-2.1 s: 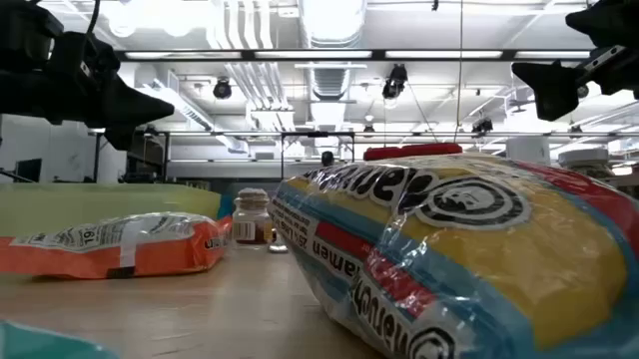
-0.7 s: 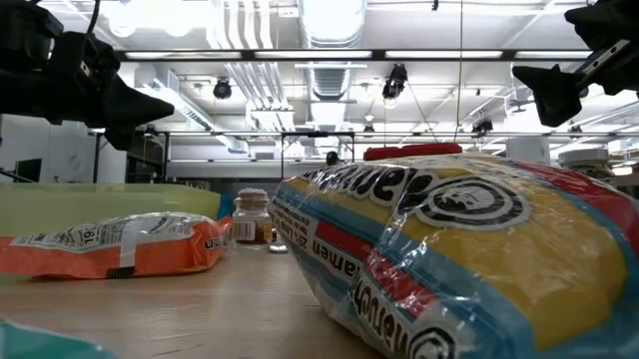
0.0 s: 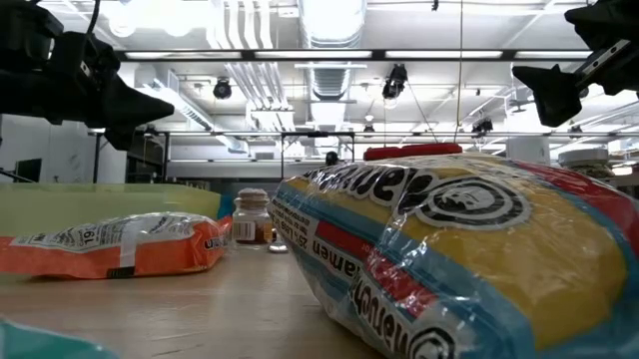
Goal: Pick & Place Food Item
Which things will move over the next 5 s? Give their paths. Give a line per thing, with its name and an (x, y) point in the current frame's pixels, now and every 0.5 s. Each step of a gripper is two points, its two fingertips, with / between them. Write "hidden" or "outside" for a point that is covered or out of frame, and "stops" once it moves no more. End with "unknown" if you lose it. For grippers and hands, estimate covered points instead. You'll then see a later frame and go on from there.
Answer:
robot's left gripper: (173, 111)/(173, 111) (173, 111)/(173, 111) (164, 57)/(164, 57) (150, 1)/(150, 1) outside outside outside outside outside outside outside

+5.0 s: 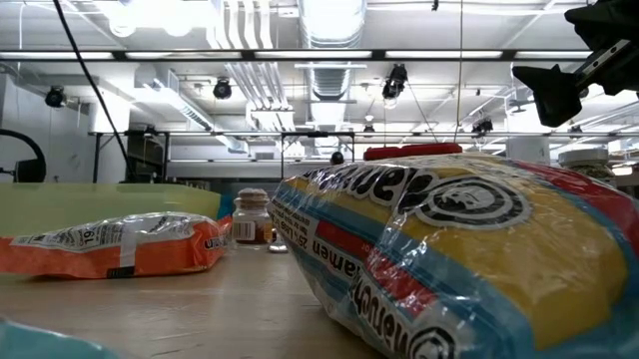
robot's left gripper: outside outside outside outside outside outside outside outside outside (66, 44)/(66, 44) (117, 9)/(117, 9)

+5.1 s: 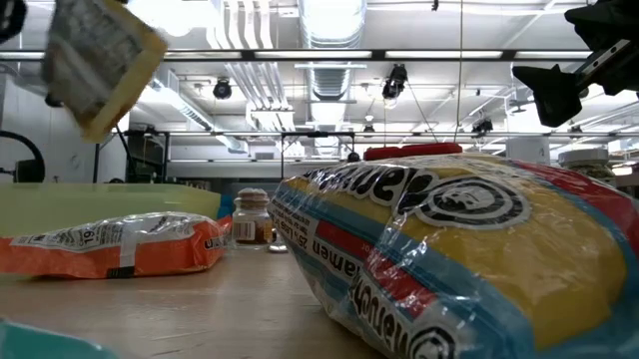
yellow ramen packet: (101, 63) (138, 72) (148, 85) (143, 108) (143, 143) (150, 185) (153, 194) (133, 207) (114, 219) (106, 223) (106, 223)
robot's left gripper: (128, 3)/(128, 3) (162, 16)/(162, 16) (165, 39)/(165, 39) (156, 59)/(156, 59) (151, 107)/(151, 107) (155, 142)/(155, 142) (152, 154)/(162, 149) (145, 156)/(172, 142) (162, 123)/(190, 109) (186, 81)/(212, 64) (188, 80)/(214, 55)

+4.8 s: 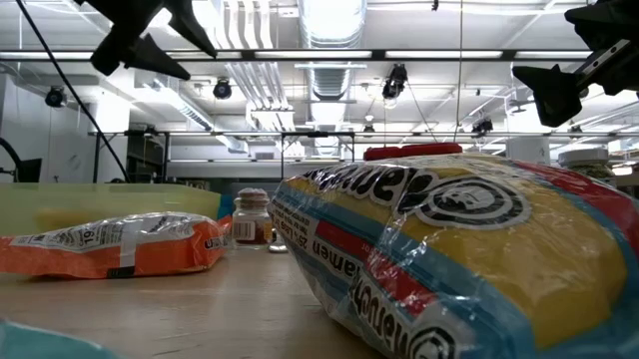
orange ramen packet: (116, 246) (116, 246) (116, 246) (116, 246) (116, 246) (116, 246) (115, 246) (110, 244) (104, 242) (109, 238) (121, 233)
robot's left gripper: (193, 76)/(218, 54) (180, 89)/(209, 61) (130, 104)/(179, 85) (67, 102)/(146, 102) (68, 142)/(146, 143) (73, 184)/(148, 181) (73, 255)/(150, 241) (80, 263)/(149, 247) (103, 258)/(126, 253) (118, 254)/(128, 251) (136, 224)/(145, 221)

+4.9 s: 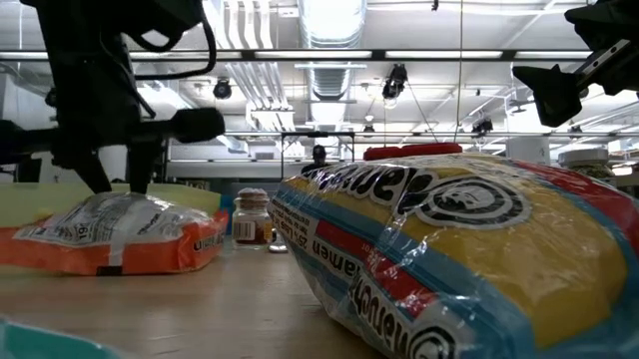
orange ramen packet: (116, 235) (139, 222) (163, 208) (182, 189) (201, 168) (193, 133) (182, 104) (155, 101) (126, 106) (110, 123) (96, 161)
robot's left gripper: (129, 232)/(138, 230) (156, 198)/(165, 195) (189, 178)/(196, 175) (223, 148)/(229, 144) (228, 123)/(234, 118) (223, 94)/(227, 89) (205, 58)/(209, 54) (174, 56)/(178, 52) (144, 72)/(148, 70) (130, 94)/(134, 92) (113, 130)/(118, 128)

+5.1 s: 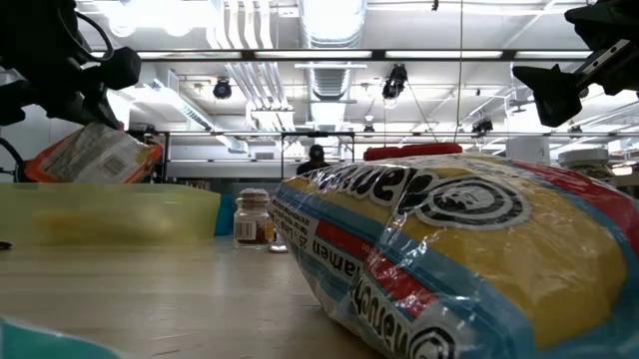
orange ramen packet: (94, 166) (97, 175) (104, 193) stops
robot's left gripper: (114, 130)/(118, 129) (112, 132)/(124, 127) (114, 131)/(143, 119) (134, 109)/(161, 95) (140, 109)/(167, 93) (164, 92)/(191, 73) (217, 84)/(231, 65) (236, 60)/(214, 44) (261, 83)/(204, 70) (296, 147)/(240, 144) (316, 154)/(261, 148)

